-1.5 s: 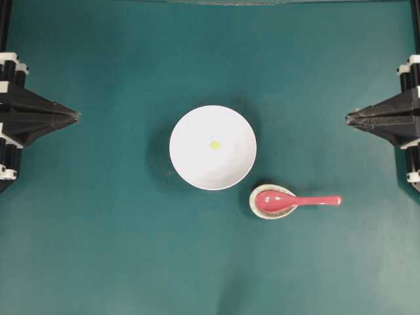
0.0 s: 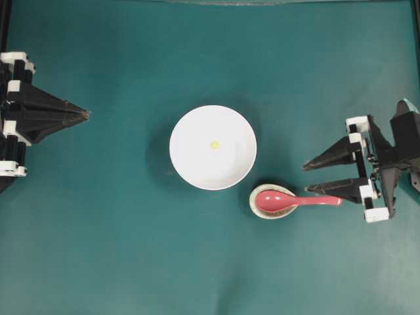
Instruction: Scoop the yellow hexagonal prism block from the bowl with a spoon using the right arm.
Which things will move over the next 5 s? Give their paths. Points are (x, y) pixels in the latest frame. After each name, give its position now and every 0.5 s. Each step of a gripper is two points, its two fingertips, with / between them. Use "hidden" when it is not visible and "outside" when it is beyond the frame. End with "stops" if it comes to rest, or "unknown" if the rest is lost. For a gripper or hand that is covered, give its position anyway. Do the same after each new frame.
red spoon: (295, 201) (295, 201) (295, 201) (295, 201) (295, 201) (295, 200) (294, 197) (293, 183) (280, 149) (261, 144) (248, 142)
robot's right gripper: (314, 199)/(307, 160) (317, 207)/(312, 170) (314, 211)/(311, 176) (311, 219)/(308, 184) (310, 219)/(307, 184) (309, 217)/(306, 185) (309, 213)/(307, 190) (307, 196)/(305, 171) (291, 156)/(292, 132) (268, 145)/(270, 123) (256, 149)/(258, 128)

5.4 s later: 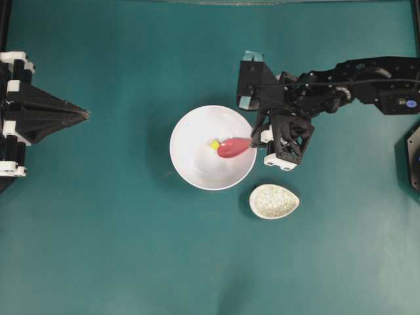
red spoon: (245, 144) (234, 143) (234, 139) (244, 144) (236, 145) (227, 147) (219, 149) (209, 145) (204, 137) (201, 110) (227, 80)
yellow hexagonal block: (215, 144) (205, 155) (203, 157) (203, 157) (198, 156) (193, 154) (188, 153) (182, 150) (176, 143) (171, 114) (202, 79)
robot's right gripper: (253, 150)/(255, 130) (240, 148)/(242, 128) (242, 145)/(243, 123) (255, 150)/(254, 128) (248, 156)/(246, 134) (239, 157)/(237, 136) (223, 155)/(222, 133) (213, 150)/(212, 128) (211, 146)/(210, 123) (207, 121)/(208, 95) (246, 95)/(249, 64)

